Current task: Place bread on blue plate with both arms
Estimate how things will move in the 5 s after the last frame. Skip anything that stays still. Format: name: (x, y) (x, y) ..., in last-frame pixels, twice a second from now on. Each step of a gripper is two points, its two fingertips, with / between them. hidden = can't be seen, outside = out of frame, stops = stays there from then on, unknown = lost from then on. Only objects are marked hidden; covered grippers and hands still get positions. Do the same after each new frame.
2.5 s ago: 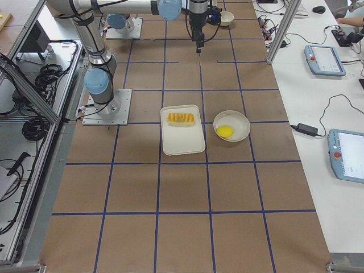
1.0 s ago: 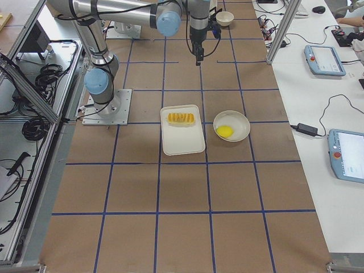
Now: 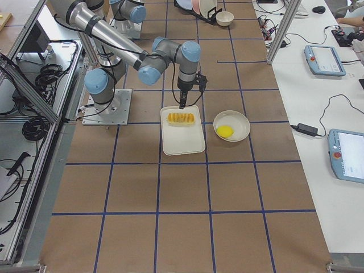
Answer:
yellow ridged bread: (181, 118) (181, 118) (181, 118) (181, 118) (181, 118) (181, 118) (181, 118) (181, 117) (183, 113) (186, 108) (189, 94)
blue plate: (185, 1) (185, 1) (185, 1) (185, 1) hidden hidden (191, 0) (195, 19) (197, 31) (198, 40) (196, 48)
left gripper: (181, 109)/(181, 106) (185, 113)/(185, 110) (181, 119)/(181, 116) (178, 123)/(178, 119) (178, 123)/(179, 118) (179, 122)/(179, 117) (181, 124)/(181, 118) (178, 123)/(178, 117) (180, 118)/(180, 113) (184, 111)/(184, 107) (188, 97)/(187, 93)
right gripper: outside outside outside outside outside outside outside (201, 16)/(201, 14) (200, 23)/(201, 21) (199, 32)/(200, 30) (199, 28)/(200, 26)

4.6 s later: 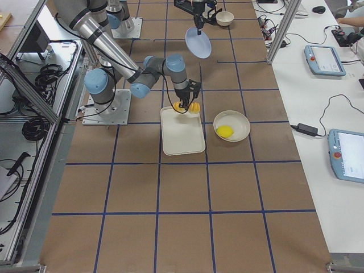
yellow ridged bread: (187, 107) (190, 90) (193, 73) (195, 65) (196, 61) (197, 56) (197, 57) stops
blue plate: (198, 43) (196, 50) (194, 56) stops
left gripper: (185, 110)/(185, 105) (189, 93)/(188, 88) (192, 76)/(192, 72) (194, 67)/(194, 63) (195, 63)/(195, 59) (197, 58)/(196, 54) (197, 58)/(196, 55) (197, 60)/(196, 56) (204, 56)/(203, 53) (211, 53)/(210, 50) (210, 51)/(209, 48)
right gripper: (199, 35)/(200, 32) (199, 26)/(200, 24) (200, 18)/(200, 16) outside outside outside outside outside outside outside outside

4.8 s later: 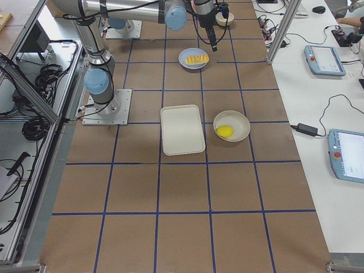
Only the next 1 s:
left gripper: (215, 51)/(214, 48) (204, 50)/(203, 48) (193, 49)/(193, 47)

